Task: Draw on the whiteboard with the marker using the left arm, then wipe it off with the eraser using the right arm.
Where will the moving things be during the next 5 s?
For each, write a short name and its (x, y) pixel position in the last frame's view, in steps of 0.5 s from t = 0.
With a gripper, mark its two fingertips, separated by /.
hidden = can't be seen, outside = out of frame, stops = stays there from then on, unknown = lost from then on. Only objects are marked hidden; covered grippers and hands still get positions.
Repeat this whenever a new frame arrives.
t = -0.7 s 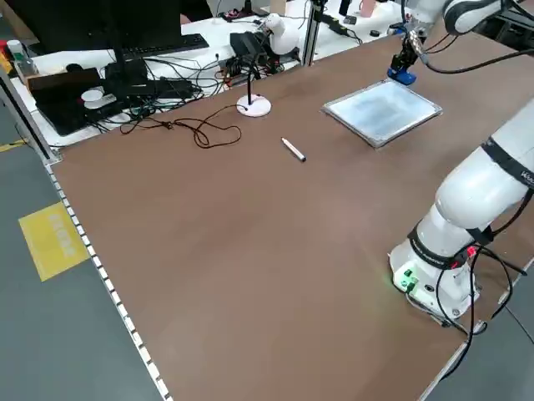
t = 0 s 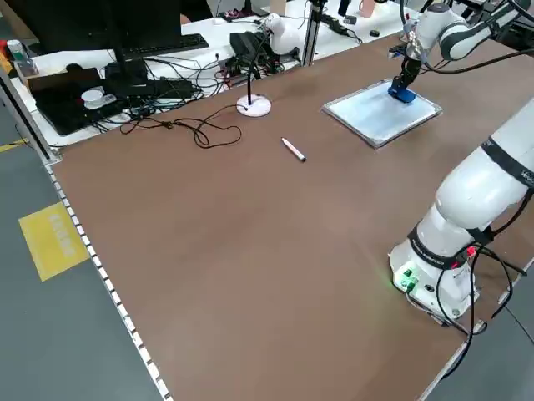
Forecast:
blue eraser: (401, 94) (399, 99) (395, 102) (391, 105) (386, 107) (384, 104) (391, 91) (414, 69) (437, 48) (446, 48) (452, 55)
black robot gripper: (395, 91)/(401, 89) (392, 95)/(398, 93) (388, 99)/(394, 96) (383, 101)/(390, 98) (378, 103)/(385, 101) (376, 100)/(383, 97) (383, 87)/(390, 84) (406, 66)/(413, 63) (430, 45)/(436, 43) (440, 47)/(446, 44) (447, 54)/(453, 51)

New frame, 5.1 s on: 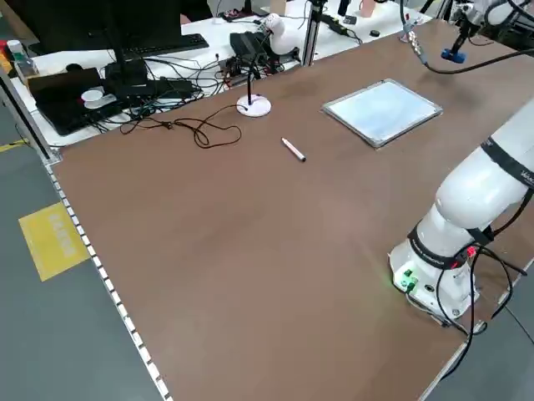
blue eraser: (453, 56) (453, 68) (454, 72) stops
black robot gripper: (449, 55)/(455, 53) (450, 66)/(455, 64) (450, 70)/(456, 67) (450, 70)/(456, 67) (450, 70)/(456, 67) outside outside outside outside outside outside

